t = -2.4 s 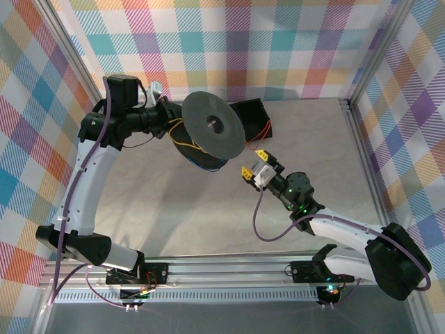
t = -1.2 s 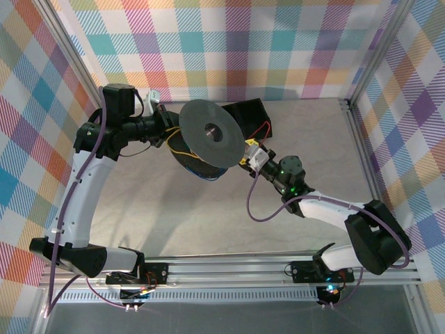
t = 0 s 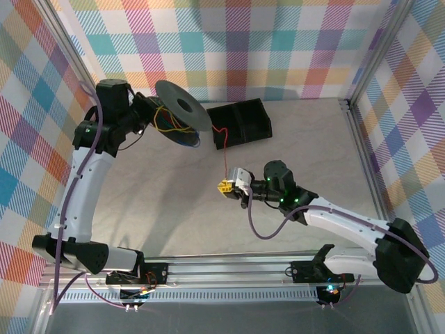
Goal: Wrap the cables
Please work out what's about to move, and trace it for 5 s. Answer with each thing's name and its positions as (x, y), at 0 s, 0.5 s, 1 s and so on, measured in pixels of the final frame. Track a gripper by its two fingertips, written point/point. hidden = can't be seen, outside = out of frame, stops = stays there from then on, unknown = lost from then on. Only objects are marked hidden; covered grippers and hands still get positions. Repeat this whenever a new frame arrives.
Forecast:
dark gray spool: (179, 116) (166, 117) (180, 128) (208, 136) (231, 153) (241, 171) (234, 172) (222, 148) (214, 117) (204, 114) (208, 127)
red cable: (214, 133) (193, 143) (198, 149) (224, 130) (252, 120) (265, 130) (258, 137) (247, 126) (239, 116) (225, 125) (215, 138)
yellow cable: (170, 122) (162, 122) (178, 134) (206, 143) (230, 160) (237, 178) (220, 177) (202, 157) (199, 131) (197, 126) (200, 136)
blue cable: (183, 133) (170, 132) (182, 141) (207, 149) (228, 164) (237, 177) (225, 180) (216, 165) (220, 136) (212, 131) (212, 143)
robot's left gripper: (155, 102)/(156, 101) (137, 99)/(138, 98) (159, 115)/(161, 114) (199, 118)/(200, 118) (229, 133)/(231, 134) (244, 156)/(246, 157) (229, 153)/(230, 153) (206, 129)/(207, 129) (197, 110)/(197, 109) (184, 112)/(184, 111) (188, 120)/(189, 119)
robot's right gripper: (219, 185)/(219, 185) (217, 212)/(217, 211) (215, 171)/(215, 170) (232, 103)/(232, 103) (291, 41)/(291, 41) (303, 50)/(304, 51) (307, 76)/(308, 76) (310, 96)/(310, 96) (298, 122)/(299, 122) (258, 141)/(258, 141) (220, 160)/(220, 160)

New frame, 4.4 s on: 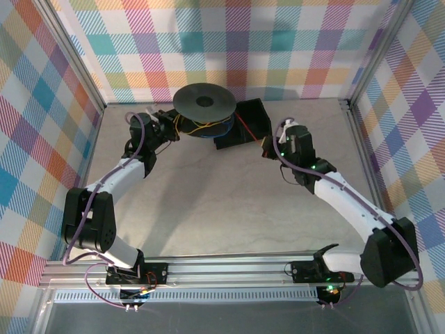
dark gray spool: (204, 111) (206, 127) (218, 131) (225, 134) (233, 137) (235, 144) (233, 149) (232, 149) (230, 152) (228, 157) (227, 160)
red cable: (228, 122) (213, 137) (219, 140) (226, 143) (232, 146) (235, 150) (233, 153) (232, 153) (230, 155) (228, 159) (227, 163)
yellow cable: (197, 124) (197, 136) (212, 139) (220, 142) (227, 145) (229, 151) (227, 156) (227, 155) (225, 159) (223, 163) (222, 167)
blue cable: (212, 128) (211, 142) (219, 146) (226, 148) (233, 150) (234, 156) (232, 162) (231, 162) (229, 165) (227, 169) (227, 172)
robot's left gripper: (186, 109)/(186, 108) (185, 119)/(186, 118) (203, 116)/(204, 115) (219, 122)/(221, 122) (229, 120)/(230, 120) (229, 130)/(231, 130) (224, 137)/(226, 137) (224, 139)/(226, 139) (223, 143)/(225, 143) (220, 150)/(221, 150) (218, 151)/(219, 150)
robot's right gripper: (267, 139)/(268, 139) (227, 157)/(228, 157) (216, 151)/(216, 151) (231, 147)/(231, 147) (229, 149)/(229, 148) (232, 147)/(232, 147) (231, 151)/(231, 151) (232, 152)/(233, 152) (230, 155)/(230, 155) (227, 163)/(228, 163) (224, 167)/(229, 165)

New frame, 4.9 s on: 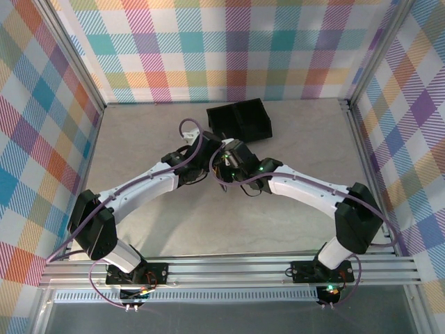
dark gray spool: (227, 160) (228, 161) (225, 161) (219, 162) (214, 163) (211, 162) (211, 162) (214, 162) (222, 162) (229, 166) (231, 167)
red cable: (227, 162) (229, 164) (227, 166) (223, 167) (218, 169) (215, 169) (215, 169) (217, 169) (229, 167) (239, 167) (241, 168)
yellow cable: (222, 167) (224, 168) (220, 169) (212, 170) (205, 172) (202, 173) (203, 173) (206, 174) (214, 177) (223, 182) (225, 184)
blue cable: (226, 172) (229, 174) (227, 175) (221, 177) (216, 178) (213, 178) (214, 177) (216, 176) (226, 177) (236, 181) (238, 182)
robot's left gripper: (216, 151)/(218, 151) (223, 151)/(224, 150) (209, 152)/(211, 152) (195, 144)/(196, 144) (195, 150)/(196, 149) (195, 151)/(196, 150) (193, 161)/(194, 160) (196, 159)/(196, 158) (205, 160)/(206, 159) (185, 182)/(198, 174) (151, 168)/(175, 158)
robot's right gripper: (223, 166)/(226, 165) (223, 170)/(235, 166) (237, 176)/(255, 172) (262, 166)/(277, 171) (247, 168)/(255, 172) (238, 181)/(239, 182) (228, 191)/(228, 191) (218, 186)/(224, 187) (243, 195)/(263, 192) (256, 192)/(280, 191) (281, 175)/(305, 178)

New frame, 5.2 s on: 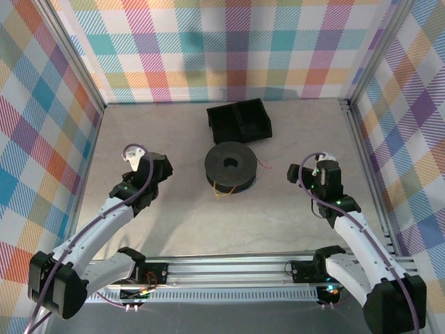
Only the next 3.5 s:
robot's left gripper: (138, 167)/(163, 158) (127, 166)/(152, 159) (136, 170)/(161, 167) (139, 159)/(163, 158) stops
robot's right gripper: (296, 167)/(320, 174) (310, 165)/(334, 173) (304, 161)/(328, 165) (299, 156)/(322, 157) stops

